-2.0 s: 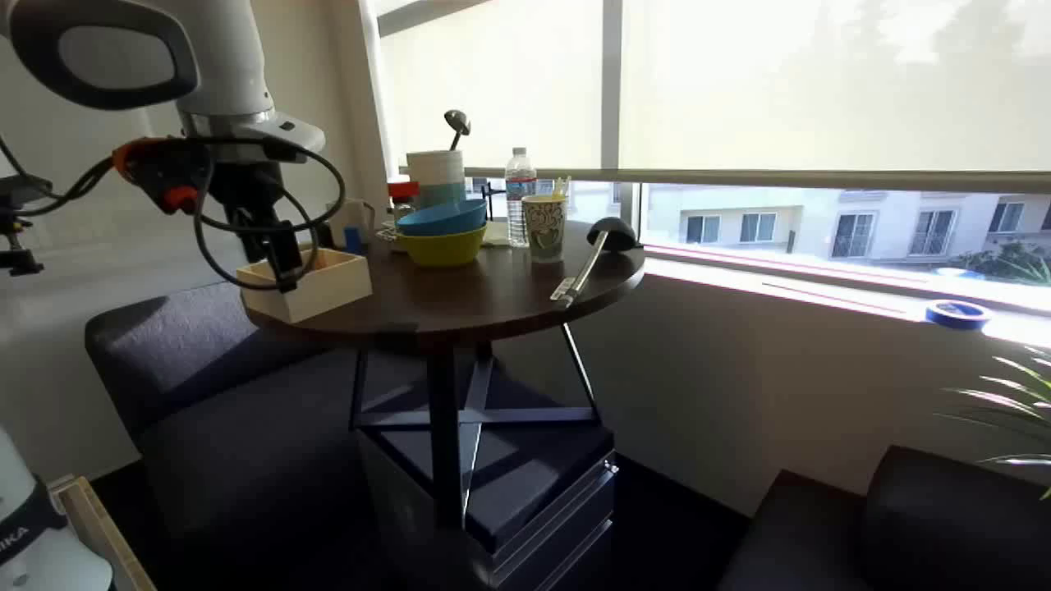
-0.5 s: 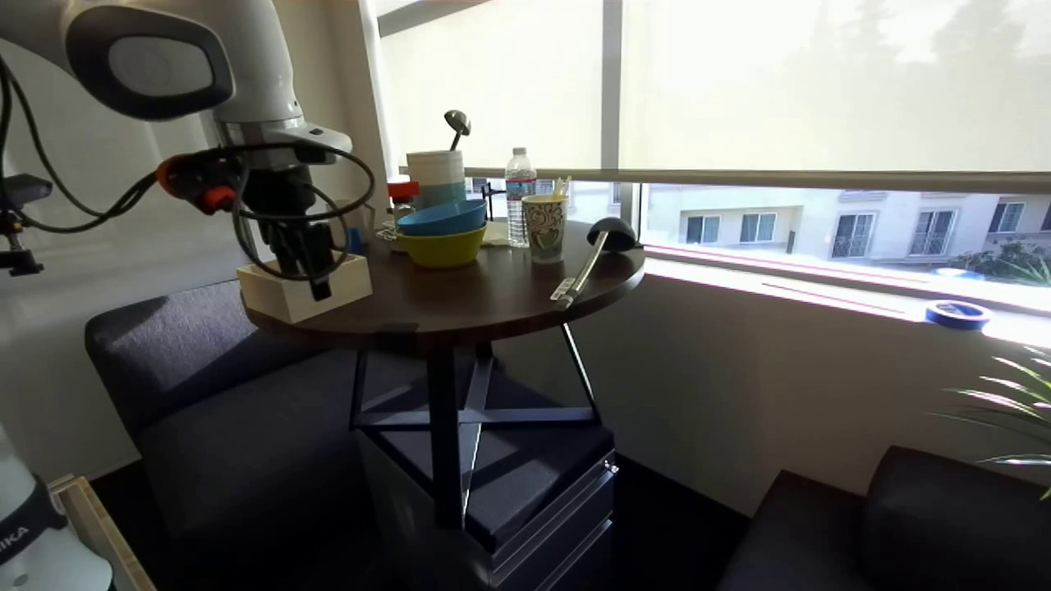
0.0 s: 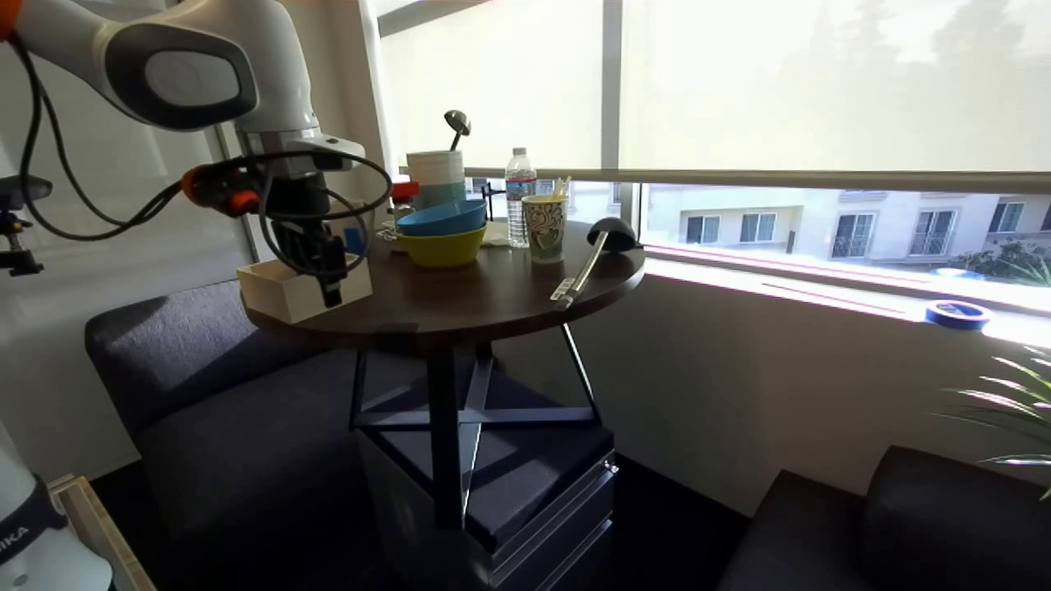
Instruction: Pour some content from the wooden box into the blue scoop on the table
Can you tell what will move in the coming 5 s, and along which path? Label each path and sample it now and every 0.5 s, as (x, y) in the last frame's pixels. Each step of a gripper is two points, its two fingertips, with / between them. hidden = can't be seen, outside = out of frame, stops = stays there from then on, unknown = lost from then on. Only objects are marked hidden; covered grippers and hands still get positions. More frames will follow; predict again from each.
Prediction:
wooden box: (304, 284) (307, 284) (310, 276) (296, 255) (283, 238) (273, 222) (276, 209) (282, 203) (285, 202) (286, 202) (295, 198)
gripper: (334, 304)/(312, 291) (331, 301)/(325, 298) (328, 295)/(326, 294) (310, 268)/(308, 267) (290, 238)/(288, 238) (290, 216)/(288, 217) (298, 187)/(296, 189) (308, 175)/(306, 178) (311, 174)/(309, 176) (311, 173)/(309, 176) (319, 167)/(317, 170)

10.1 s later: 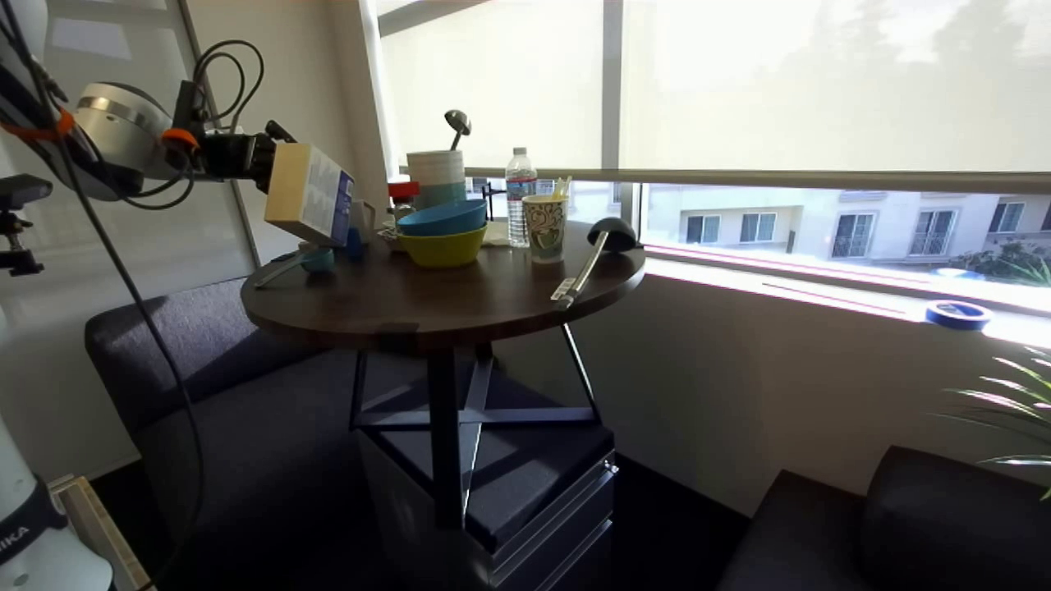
wooden box: (307, 195) (309, 195) (307, 195) (306, 195) (306, 194) (305, 194) (305, 194) (309, 192) (299, 194) (291, 206) (291, 218)
gripper: (316, 155)/(316, 158) (317, 155)/(316, 158) (316, 156)/(315, 158) (314, 155)/(314, 157) (315, 155)/(314, 158) (314, 155)/(314, 158) (315, 155)/(315, 158) (318, 150)/(318, 153) (312, 154)/(311, 157) (305, 167)/(304, 170) (306, 173)/(304, 176)

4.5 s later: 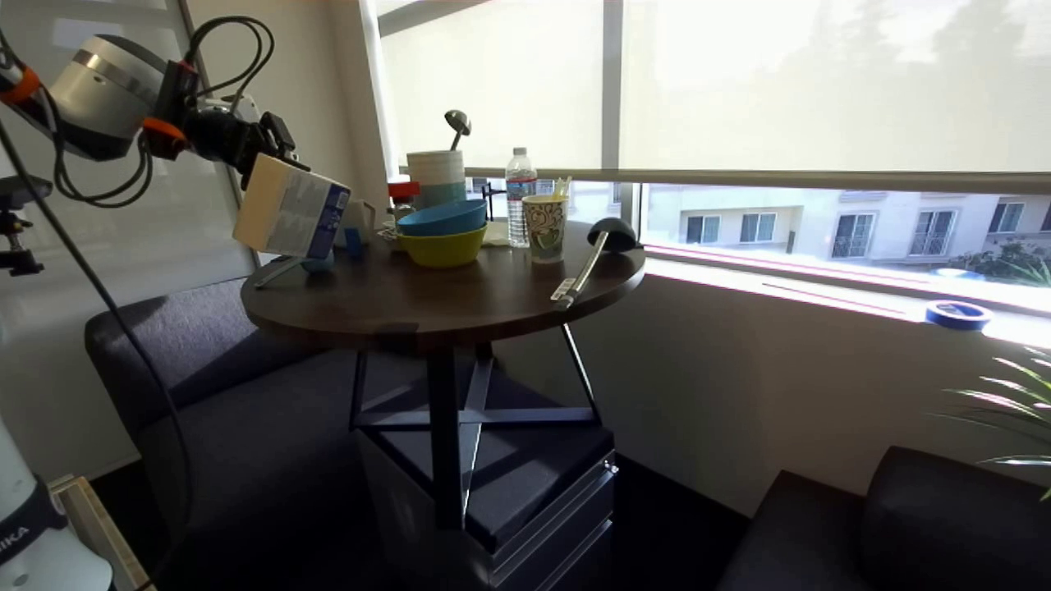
wooden box: (291, 207) (291, 219) (292, 230) (293, 242) (297, 252) (300, 259) (302, 264) (305, 271) (305, 275) (304, 283) (302, 284)
gripper: (305, 168)/(304, 171) (306, 173)/(305, 177) (305, 193)/(304, 196) (301, 213)/(300, 216) (297, 238)/(296, 240) (298, 254)/(298, 255) (296, 265)/(296, 266) (299, 276)/(299, 276) (300, 281)/(299, 281) (297, 292)/(297, 291) (289, 302)/(286, 302)

